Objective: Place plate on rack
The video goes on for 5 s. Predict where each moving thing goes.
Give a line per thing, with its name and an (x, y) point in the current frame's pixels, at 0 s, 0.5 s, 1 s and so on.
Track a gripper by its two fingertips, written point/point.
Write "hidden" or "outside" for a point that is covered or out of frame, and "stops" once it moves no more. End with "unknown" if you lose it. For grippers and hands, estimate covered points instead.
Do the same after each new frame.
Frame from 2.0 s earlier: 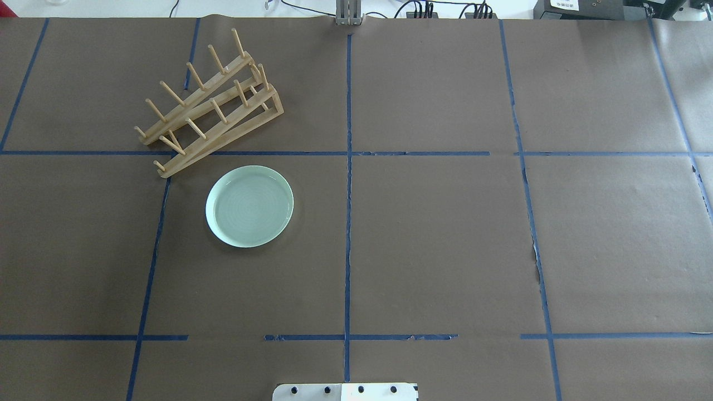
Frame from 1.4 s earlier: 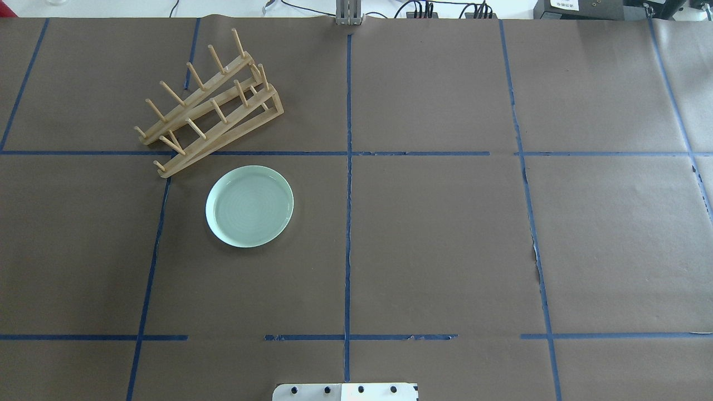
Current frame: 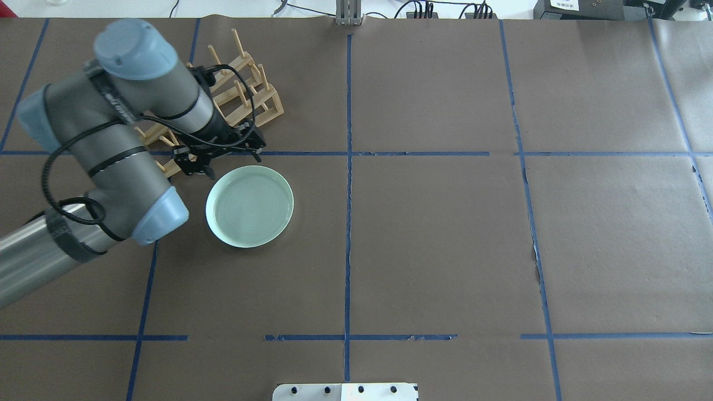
pale green plate: (250, 206) (250, 206) (250, 206) (250, 206) (251, 198) (252, 159) (252, 114) (252, 68) (233, 35) (222, 20) (220, 14)
robot gripper: (212, 176)/(258, 159) (264, 191)/(308, 177) (273, 203)/(312, 194) (284, 204)/(304, 200) (290, 193)/(298, 191) (282, 143)/(290, 141) (272, 86)/(282, 82) (261, 28)/(273, 23) (222, 4)/(230, 3) (203, 0)/(208, 0) (201, 0)/(206, 0)

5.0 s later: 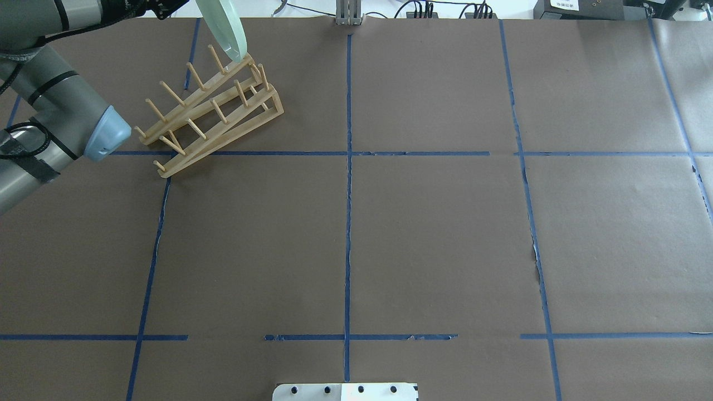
pale green plate: (219, 13) (222, 20) (229, 34) (233, 45) (236, 52) stops
robot gripper: (200, 0)/(206, 0) (205, 1)/(211, 0) (220, 11)/(227, 4) (225, 23)/(233, 17) (230, 34)/(238, 23) (234, 40)/(243, 20) (182, 44)/(198, 17) (89, 53)/(106, 17) outside outside outside

